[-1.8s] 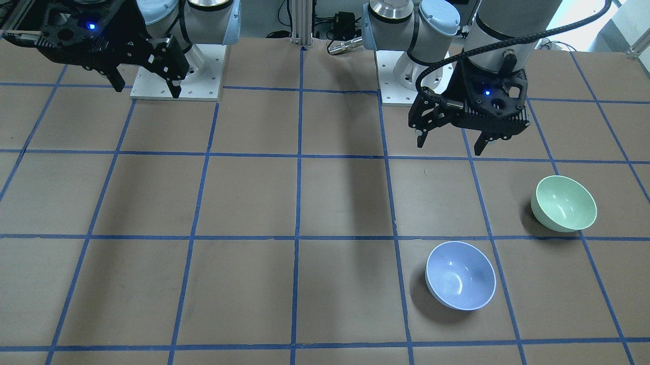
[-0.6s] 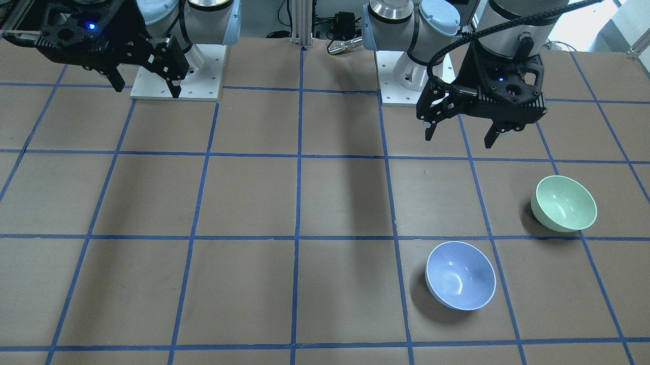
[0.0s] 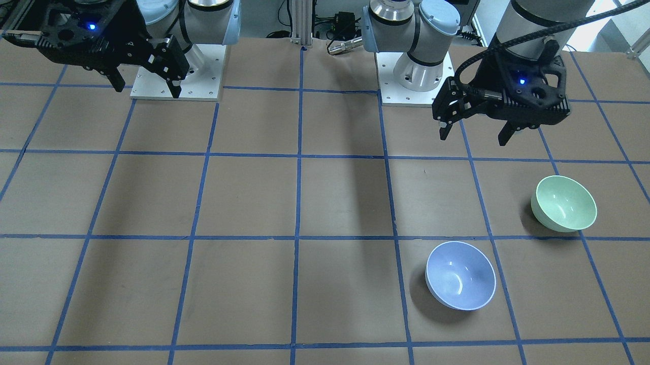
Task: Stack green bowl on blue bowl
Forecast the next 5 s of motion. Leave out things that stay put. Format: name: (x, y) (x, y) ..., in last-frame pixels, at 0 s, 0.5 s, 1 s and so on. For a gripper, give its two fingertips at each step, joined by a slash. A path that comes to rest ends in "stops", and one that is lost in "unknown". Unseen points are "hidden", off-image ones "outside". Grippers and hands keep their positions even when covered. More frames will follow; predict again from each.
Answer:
robot's left gripper: (496, 143)/(442, 138) (498, 142)/(445, 137) (503, 143)/(450, 139) (548, 155)/(497, 154) (591, 162)/(545, 162) (621, 171)/(579, 168) (636, 191)/(598, 187) (627, 205)/(592, 198) (605, 203)/(575, 197) (597, 202)/(569, 198) (593, 204)/(565, 199)

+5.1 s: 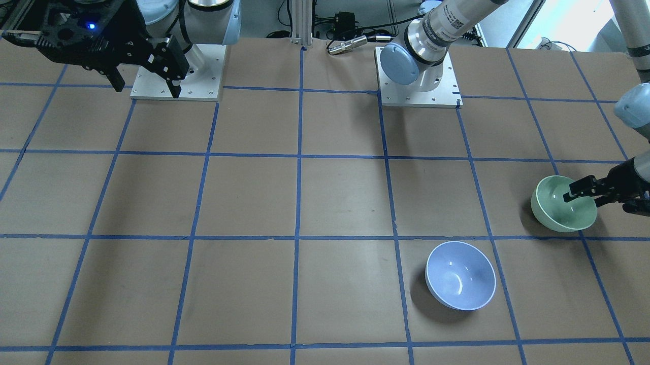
green bowl: (564, 204) (564, 204) (564, 204) (561, 201) (558, 199) (556, 196) (556, 194) (568, 196) (562, 212) (529, 237) (495, 262)
robot's left gripper: (592, 204)/(564, 200) (589, 205)/(562, 201) (579, 207)/(563, 204) (570, 206)/(568, 206) (569, 206)/(567, 205) (567, 203)/(565, 202) (565, 200)/(563, 199) (578, 200)/(576, 199) (583, 217)/(580, 217) (537, 247)/(534, 247) (510, 260)/(508, 261)

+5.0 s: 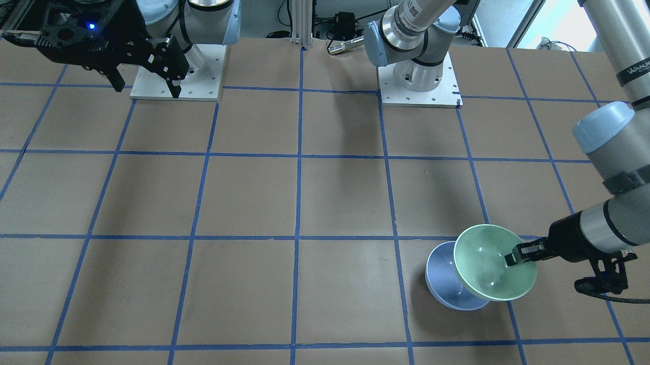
green bowl: (495, 263) (491, 263) (487, 264) (483, 265) (475, 268) (467, 271) stops
robot's left gripper: (510, 260)/(508, 261) (501, 261)/(498, 261) (497, 260)/(495, 261) (497, 261)/(494, 261) (495, 262)/(492, 262) (493, 258)/(484, 260) (513, 252)/(484, 258) (517, 230)/(475, 232) (476, 187)/(427, 181) (469, 145)/(418, 138) (479, 139)/(427, 133)

